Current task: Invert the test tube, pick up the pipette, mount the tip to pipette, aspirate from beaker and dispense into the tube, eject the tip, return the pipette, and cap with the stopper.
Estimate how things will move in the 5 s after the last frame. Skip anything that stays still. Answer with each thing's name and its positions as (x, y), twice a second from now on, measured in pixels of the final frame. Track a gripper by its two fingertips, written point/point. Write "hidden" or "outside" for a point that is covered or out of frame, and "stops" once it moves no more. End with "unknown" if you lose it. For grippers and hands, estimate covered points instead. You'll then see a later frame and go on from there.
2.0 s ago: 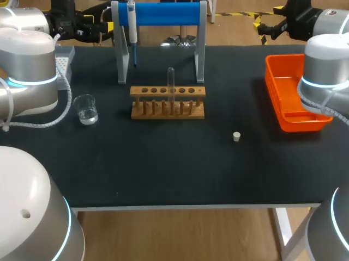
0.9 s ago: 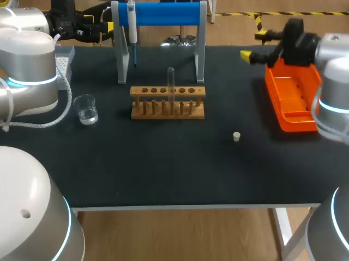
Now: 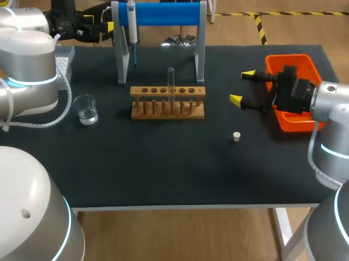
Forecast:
robot's left gripper: (94, 18)/(112, 24) (108, 31)/(125, 40) (121, 64)/(139, 79) (127, 77)/(146, 91) stops
robot's right gripper: (229, 96)/(239, 76) (229, 96)/(239, 77) (229, 96)/(239, 77) (229, 96)/(239, 76) (229, 96)/(239, 76) (222, 89)/(230, 69) (201, 85)/(203, 64) (184, 85)/(181, 66) (176, 88)/(173, 69) (168, 87)/(166, 70) (163, 83)/(162, 73)

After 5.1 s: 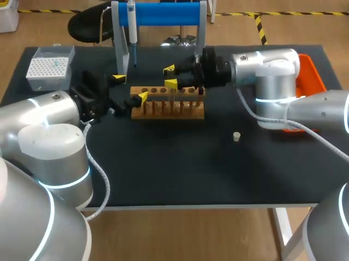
clear glass test tube: (171, 90) (171, 90) (171, 90) (171, 89) (172, 87) (172, 84) (172, 81) (173, 78) (177, 77) (187, 78) (190, 79)
robot's right gripper: (163, 83)/(161, 73) (163, 83)/(162, 75) (163, 81)/(163, 77) (163, 80)/(162, 76) (163, 78)/(163, 73) (164, 74)/(164, 70) (165, 71)/(164, 67) (164, 67)/(163, 63) (167, 63)/(167, 59) (179, 65)/(179, 61) (182, 66)/(181, 61)

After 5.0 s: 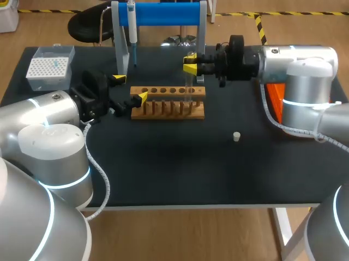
clear glass test tube: (190, 79) (193, 81) (198, 83) (200, 85) (201, 88) (202, 85) stops
robot's left gripper: (127, 78)/(146, 93) (127, 78)/(146, 93) (127, 78)/(146, 93) (127, 78)/(146, 93) (127, 78)/(146, 93) (127, 78)/(146, 93) (127, 78)/(146, 93) (127, 78)/(146, 93) (127, 78)/(146, 93) (139, 66)/(154, 90) (141, 65)/(150, 96)
robot's right gripper: (182, 66)/(181, 61) (185, 65)/(185, 63) (189, 61)/(188, 61) (188, 61)/(188, 64) (189, 68)/(189, 72) stops

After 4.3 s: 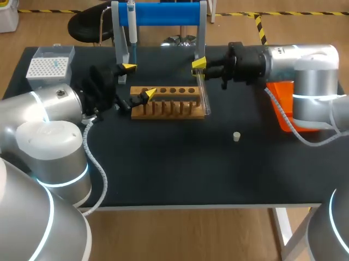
robot's left gripper: (137, 68)/(154, 89) (139, 65)/(150, 94) (146, 71)/(153, 102) (162, 77)/(161, 103) (178, 85)/(178, 109) (196, 87)/(194, 109) (208, 86)/(206, 108) (213, 87)/(211, 104) (212, 89)/(211, 102) (213, 92)/(212, 100) (213, 95)/(212, 100)

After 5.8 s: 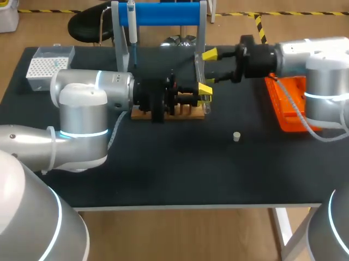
clear glass test tube: (203, 84) (203, 84) (202, 80) (200, 75) (195, 68) (190, 60) (185, 56) (182, 56) stops
robot's left gripper: (212, 94)/(212, 99) (212, 94)/(212, 99) (212, 94)/(212, 99) (207, 74)/(206, 81) (205, 70)/(205, 78) (195, 45)/(194, 52) (193, 44)/(193, 49) (190, 43)/(190, 48) stops
robot's right gripper: (200, 57)/(199, 76) (227, 73)/(228, 77) (228, 82)/(233, 76) (228, 83)/(234, 77) (228, 83)/(234, 77) (228, 83)/(234, 77) (228, 83)/(234, 77) (228, 83)/(234, 77) (225, 89)/(231, 77) (207, 101)/(216, 83) (195, 105)/(207, 87)

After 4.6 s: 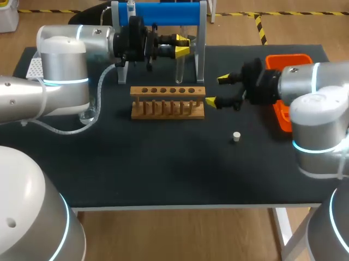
clear glass test tube: (182, 55) (182, 55) (182, 55) (182, 55) (182, 55) (181, 55) (180, 56) (178, 57) (176, 57) (176, 60) (175, 62)
robot's left gripper: (190, 43)/(190, 48) (190, 43)/(190, 48) (190, 43)/(190, 48) (190, 43)/(190, 48) (190, 43)/(190, 48) (190, 43)/(190, 48) (189, 41)/(189, 45) (186, 43)/(187, 47) (183, 44)/(184, 48) (183, 47)/(184, 51) (182, 50)/(183, 54)
robot's right gripper: (205, 100)/(215, 82) (193, 106)/(205, 88) (185, 109)/(198, 92) (182, 110)/(196, 93) stops

